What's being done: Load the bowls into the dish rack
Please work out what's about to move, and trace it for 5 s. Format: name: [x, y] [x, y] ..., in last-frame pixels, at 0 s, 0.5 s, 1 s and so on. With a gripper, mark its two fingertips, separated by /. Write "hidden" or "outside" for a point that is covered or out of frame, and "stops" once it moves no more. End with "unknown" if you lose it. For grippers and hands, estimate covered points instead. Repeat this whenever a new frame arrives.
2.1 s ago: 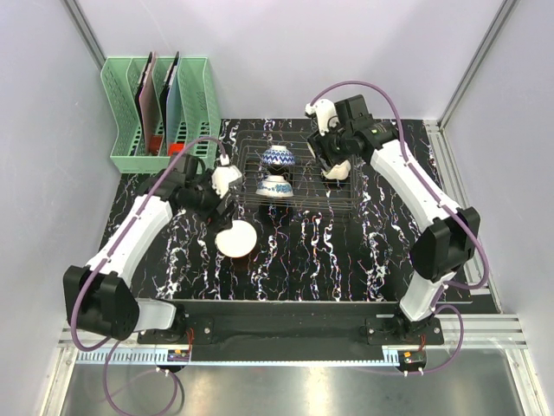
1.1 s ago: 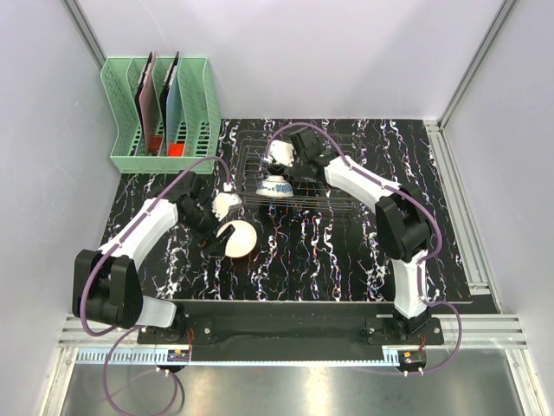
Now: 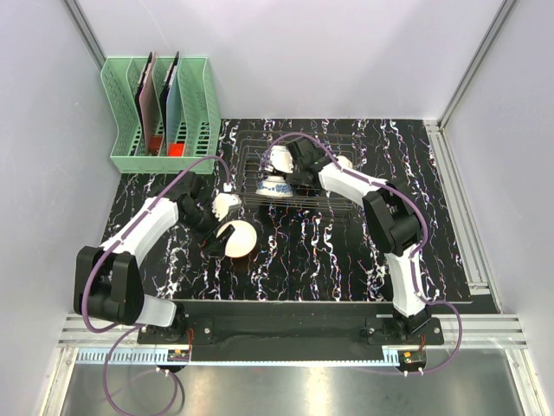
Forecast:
orange bowl with white inside: [236, 238] [236, 238] [236, 238] [236, 238] [236, 238] [231, 241] [235, 237] [245, 226] [252, 218] [258, 212] [261, 213]
robot's left gripper: [211, 235]/[223, 255] [211, 235]/[224, 255] [211, 237]/[224, 256] [213, 237]/[226, 255] [216, 230]/[230, 245] [221, 235]/[223, 237] [226, 235]/[226, 235] [248, 216]/[248, 216] [251, 196]/[251, 197] [257, 196]/[257, 196] [260, 195]/[260, 195]
robot's right gripper: [313, 176]/[316, 155] [315, 179]/[319, 154] [315, 187]/[318, 162] [309, 167]/[318, 140] [313, 168]/[325, 141] [315, 168]/[331, 140] [301, 189]/[319, 166] [276, 215]/[285, 204] [278, 207]/[277, 206] stops

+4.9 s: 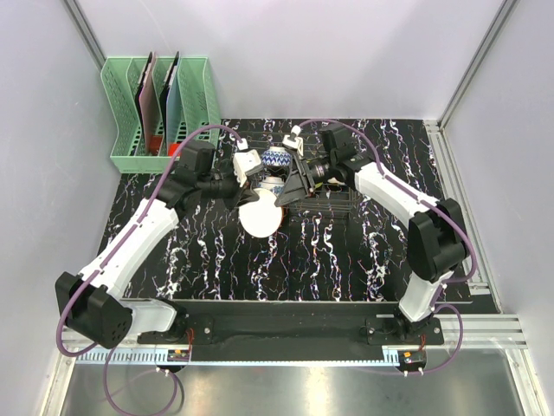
orange bowl with white inside: [261, 213] [261, 212] [261, 211] [265, 206] [281, 190] [311, 175] [328, 176] [320, 176] [321, 175] [335, 184] [340, 188]
robot's left gripper: [259, 196]/[259, 197] [260, 195]/[260, 195] [259, 195]/[260, 195] [255, 177]/[268, 203] [223, 158]/[243, 179] [214, 165]/[236, 181] [216, 169]/[237, 183] [216, 168]/[237, 182] [218, 167]/[239, 181] [221, 171]/[241, 185] [228, 174]/[246, 188]
robot's right gripper: [276, 204]/[276, 206] [275, 205]/[275, 208] [273, 207]/[272, 210] [271, 207]/[271, 210] [284, 191]/[291, 192] [308, 166]/[325, 159] [318, 179]/[335, 173] [309, 178]/[325, 172] [309, 179]/[326, 172] [323, 183]/[341, 175] [330, 191]/[347, 182]

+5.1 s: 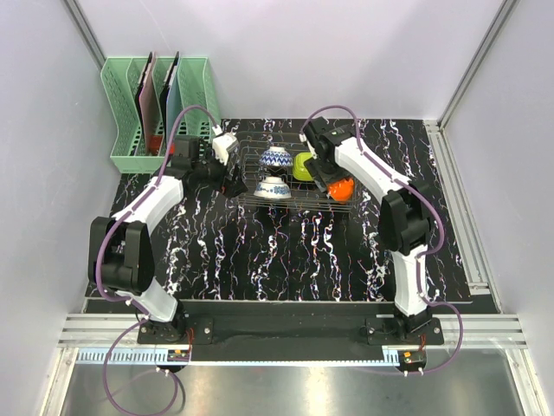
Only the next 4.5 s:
orange bowl with white inside: [340, 188] [337, 186] [333, 188] [327, 190] [325, 190] [320, 194] [321, 196] [322, 199] stops
blue zigzag bowl: [276, 157] [276, 157] [276, 157] [276, 157] [276, 157] [274, 159] [274, 162] [274, 166] stops
white bowl with blue flowers: [273, 188] [273, 188] [273, 188] [273, 188] [272, 188] [271, 190] [271, 194] [273, 198] stops
robot's left gripper: [229, 174]/[247, 189] [232, 178]/[249, 192] [232, 178]/[249, 192] [231, 178]/[248, 192] [231, 178]/[248, 192] [230, 176]/[247, 192] [229, 176]/[246, 191] [226, 177]/[244, 192] [204, 167]/[227, 184] [168, 166]/[198, 179]
robot's right gripper: [329, 191]/[345, 181] [326, 189]/[342, 177] [324, 194]/[337, 180] [320, 197]/[333, 182] [316, 198]/[330, 182] [301, 202]/[319, 184] [302, 205]/[321, 187] [315, 193]/[337, 176] [360, 156]/[391, 143] [380, 184]/[411, 172]

